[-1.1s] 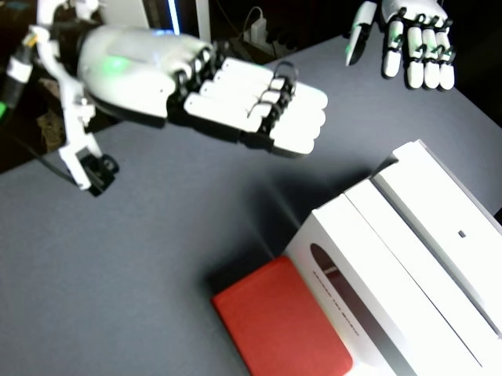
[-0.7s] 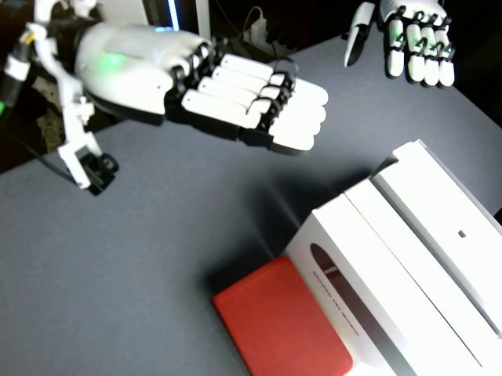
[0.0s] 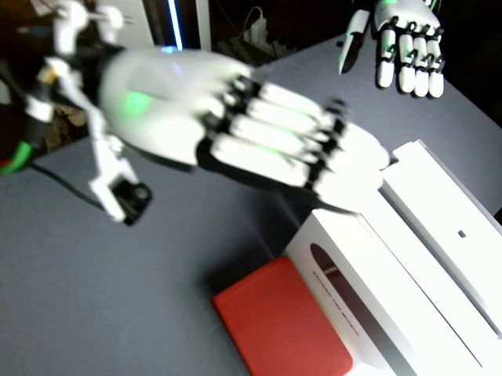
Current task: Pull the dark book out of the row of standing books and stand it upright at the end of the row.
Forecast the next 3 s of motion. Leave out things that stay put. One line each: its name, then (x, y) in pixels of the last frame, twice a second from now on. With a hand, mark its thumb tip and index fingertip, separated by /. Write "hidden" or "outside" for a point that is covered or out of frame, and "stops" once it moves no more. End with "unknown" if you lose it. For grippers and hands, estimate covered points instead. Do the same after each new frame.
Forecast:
dark hardcover book: (409, 272) (409, 271) (393, 241) (360, 205) (335, 204) (312, 211) (312, 211)
left robot hand: (265, 121)/(386, 160) (283, 144)/(394, 198) (276, 124)/(384, 166) (245, 91)/(337, 117) (228, 80)/(299, 113) (213, 74)/(263, 122) (183, 61)/(264, 81)
right robot hand: (341, 72)/(384, 86) (342, 75)/(384, 91) (342, 74)/(386, 91) (343, 75)/(387, 91) (343, 74)/(389, 92) (343, 74)/(390, 92) (349, 72)/(401, 83)

